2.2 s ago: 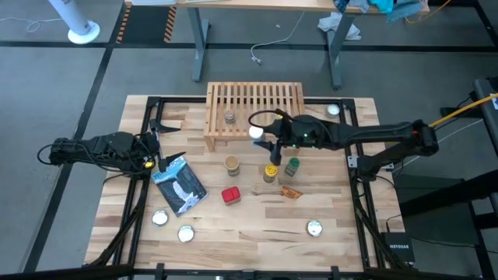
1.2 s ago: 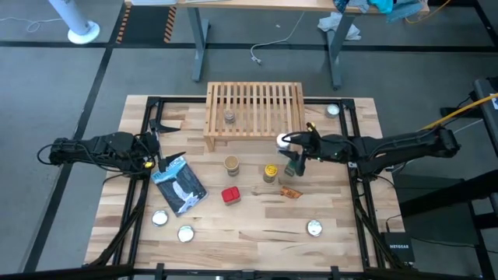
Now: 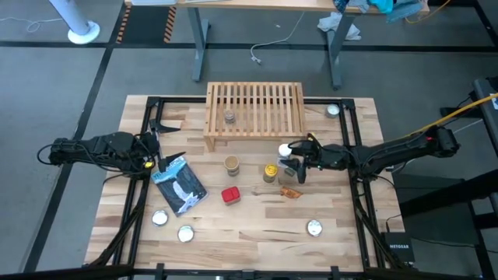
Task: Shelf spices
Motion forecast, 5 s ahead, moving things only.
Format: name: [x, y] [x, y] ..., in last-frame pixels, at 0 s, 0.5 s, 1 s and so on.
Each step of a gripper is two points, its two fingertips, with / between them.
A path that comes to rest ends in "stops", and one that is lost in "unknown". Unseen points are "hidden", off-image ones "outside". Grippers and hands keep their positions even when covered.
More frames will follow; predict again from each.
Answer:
white-lidded spice jar: [284, 155] [282, 157] [279, 159] [279, 160] [281, 158] [282, 158] [282, 158] [282, 162] [280, 168] stops
robot's right gripper: [281, 160]/[284, 151] [281, 162]/[283, 154] [276, 165]/[279, 157] [275, 165]/[278, 157] [278, 162]/[281, 153] [279, 161]/[282, 152] [279, 162]/[282, 153] [279, 162]/[282, 153] [279, 162]/[283, 151] [277, 157]/[281, 145] [273, 154]/[276, 141]

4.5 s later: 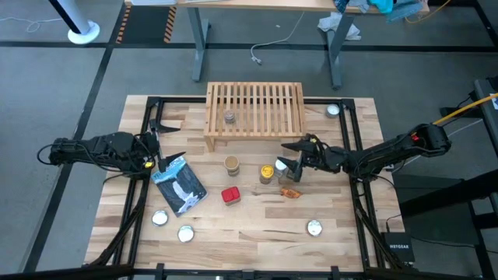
robot's left gripper: [182, 130]/[187, 152] [182, 130]/[187, 152] [177, 119]/[186, 140] [175, 109]/[187, 127] [185, 100]/[201, 112] [197, 104]/[209, 117] [206, 107]/[214, 123] [217, 106]/[221, 123] [227, 107]/[229, 123] [231, 111]/[232, 128] [230, 111]/[232, 128]
robot's right gripper: [277, 157]/[281, 145] [273, 154]/[276, 141] [271, 147]/[274, 133] [269, 148]/[273, 134] stops

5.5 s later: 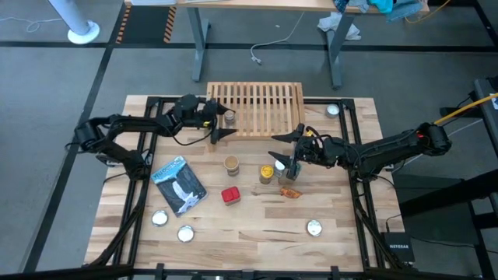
small clear spice jar: [230, 117] [230, 119] [229, 119] [210, 124] [186, 130] [169, 137] [180, 148] [196, 161] [202, 168] [207, 173] [212, 173]
robot's left gripper: [235, 113]/[236, 130] [235, 115]/[236, 128] [235, 117]/[236, 125] [225, 108]/[226, 117] [189, 118]/[191, 126] [178, 134]/[178, 142] [190, 148]/[190, 156] [204, 163]/[203, 170] [206, 171]/[206, 178] [213, 173]/[214, 180] [218, 172]/[218, 179]

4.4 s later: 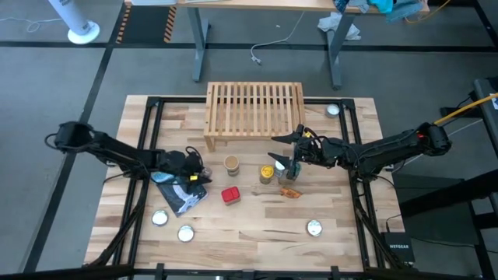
robot's left gripper: [211, 174]/[212, 181] [217, 172]/[218, 179] [220, 172]/[221, 181] [221, 171]/[222, 181] [224, 166]/[225, 176] [221, 158]/[221, 169] [201, 146]/[201, 157] [190, 145]/[191, 153] stops
robot's right gripper: [268, 152]/[272, 138] [268, 153]/[271, 139] [268, 153]/[271, 139] [268, 153]/[271, 139] [268, 152]/[272, 137] [275, 148]/[279, 133] [297, 166]/[295, 152] [295, 176]/[295, 164] [292, 169]/[294, 158] [286, 172]/[289, 161] [289, 175]/[292, 163]

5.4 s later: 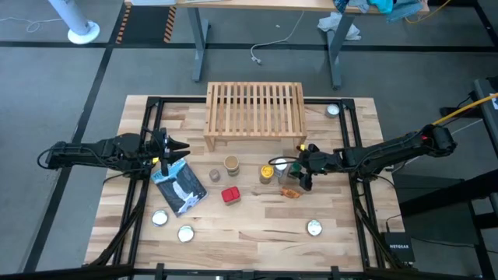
white-lidded spice jar: [280, 169] [280, 169] [280, 169] [275, 170] [271, 171] [258, 173] [248, 173] [244, 173] stops
yellow-lidded spice jar: [266, 174] [266, 174] [266, 174] [265, 175] [260, 176] [247, 178] [237, 181] [233, 182] stops
green-lidded spice jar: [293, 171] [293, 171] [290, 172] [286, 172] [282, 172] [268, 173] [258, 175] stops
robot's right gripper: [291, 174]/[294, 162] [286, 174]/[289, 162] [280, 174]/[283, 163] [272, 174]/[275, 163] [267, 174]/[270, 163] [254, 177]/[257, 165] [243, 178]/[246, 166] [240, 177]/[242, 165] [240, 176]/[242, 163] [247, 171]/[249, 157] [281, 168]/[283, 154]

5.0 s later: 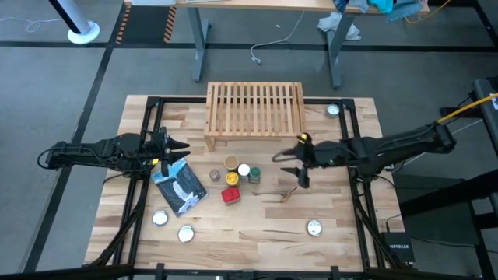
robot's right gripper: [281, 168]/[283, 154] [299, 189]/[299, 175] [298, 194]/[299, 181] [295, 195]/[295, 181] [294, 194]/[295, 180] [293, 192]/[294, 178] [293, 194]/[294, 181] [293, 194]/[293, 181] [290, 198]/[291, 185] [287, 194]/[288, 187] [278, 195]/[278, 191]

